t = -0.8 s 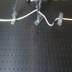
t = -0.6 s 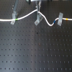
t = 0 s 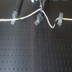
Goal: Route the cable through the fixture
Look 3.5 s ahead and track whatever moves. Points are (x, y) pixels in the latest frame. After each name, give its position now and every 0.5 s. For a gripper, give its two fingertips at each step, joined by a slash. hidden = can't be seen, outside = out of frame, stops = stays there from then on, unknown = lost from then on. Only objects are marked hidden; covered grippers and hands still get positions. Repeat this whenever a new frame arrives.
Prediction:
white cable with colored bands: (41, 10) (40, 9) (38, 10) (37, 13) (36, 14) (36, 14) (37, 14) (37, 13)
robot gripper: (41, 12)/(42, 11) (39, 10)/(40, 9) (37, 11)/(38, 11) (36, 14)/(37, 13) (35, 16)/(37, 16) (36, 15)/(37, 15) (36, 15)/(38, 15) (37, 15)/(38, 15)

